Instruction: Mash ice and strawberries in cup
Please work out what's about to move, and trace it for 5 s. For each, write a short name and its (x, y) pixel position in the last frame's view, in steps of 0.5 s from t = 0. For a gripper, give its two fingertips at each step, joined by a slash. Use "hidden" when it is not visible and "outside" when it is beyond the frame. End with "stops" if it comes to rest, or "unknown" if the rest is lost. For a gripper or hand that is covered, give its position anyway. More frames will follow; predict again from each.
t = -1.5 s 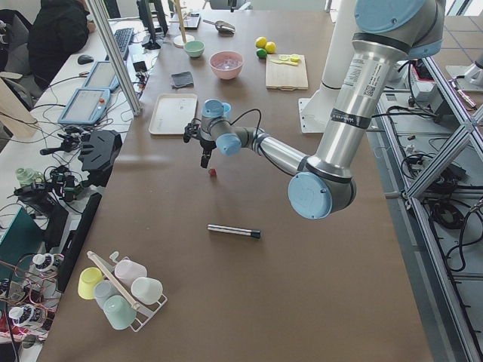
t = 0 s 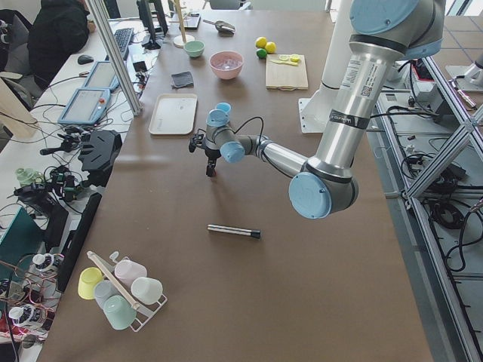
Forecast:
red strawberry: (212, 173) (210, 167) (209, 162) (216, 132) (223, 103) hidden hidden hidden hidden hidden hidden
robot's left gripper: (210, 176)/(214, 162) (211, 173)/(213, 167) (205, 152)/(206, 147) (208, 111)/(209, 106) (223, 106)/(223, 101) (224, 108)/(224, 101) (221, 112)/(222, 98) (211, 143)/(212, 128) (202, 196)/(207, 179) (205, 233)/(211, 214) (208, 237)/(214, 218)

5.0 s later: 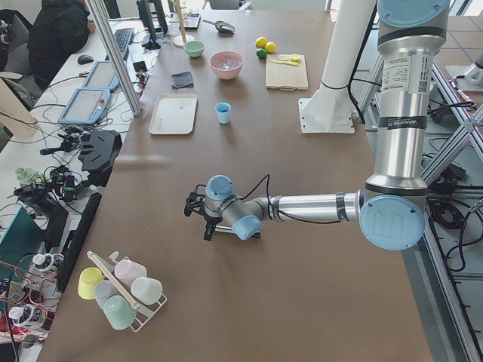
steel muddler with black tip: (234, 231) (234, 230) (234, 230) (227, 205) (214, 159) (201, 114) (201, 89) (208, 87) (212, 92) stops
robot's left gripper: (209, 237)/(214, 218) (214, 234)/(220, 217) (219, 231)/(222, 222) (218, 222)/(220, 216) (184, 163)/(188, 158) (175, 103)/(178, 99) (192, 77)/(194, 73) (199, 85)/(200, 81) (203, 89)/(205, 85) (203, 80)/(204, 76) (202, 87)/(204, 83)

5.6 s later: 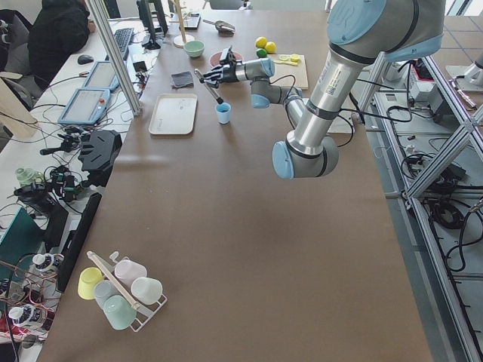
steel muddler with black tip: (209, 87) (211, 130) (214, 174) (216, 218) (217, 228) (217, 237) stops
robot's left gripper: (199, 80)/(201, 76) (188, 100)/(189, 95) (190, 162)/(190, 157) (201, 218)/(202, 212) (202, 237)/(205, 226) (190, 232)/(195, 211) (180, 228)/(183, 203) (191, 251)/(195, 224) (193, 247)/(200, 221) (192, 249)/(200, 222) (195, 257)/(202, 230)

